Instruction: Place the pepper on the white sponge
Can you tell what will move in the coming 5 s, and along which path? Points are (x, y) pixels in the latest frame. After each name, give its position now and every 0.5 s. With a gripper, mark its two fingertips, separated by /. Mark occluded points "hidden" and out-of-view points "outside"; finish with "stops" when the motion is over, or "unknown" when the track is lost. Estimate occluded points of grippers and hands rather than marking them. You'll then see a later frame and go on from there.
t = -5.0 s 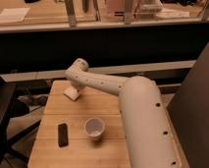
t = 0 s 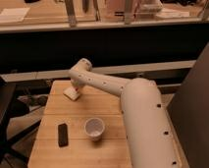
small red pepper: (77, 90) (76, 90) (75, 91) (74, 91) (73, 91) (72, 92) (71, 92) (70, 92) (69, 93) (68, 93) (67, 93)
robot's right gripper: (80, 88)/(78, 87) (80, 87)/(78, 87) (80, 87)/(77, 87) (80, 87)/(77, 87) (80, 87)/(77, 87) (80, 87)/(77, 87) (80, 87)/(77, 87) (79, 87)/(77, 87) (78, 87)/(77, 87) (71, 90)/(70, 89) (73, 92)/(64, 91)

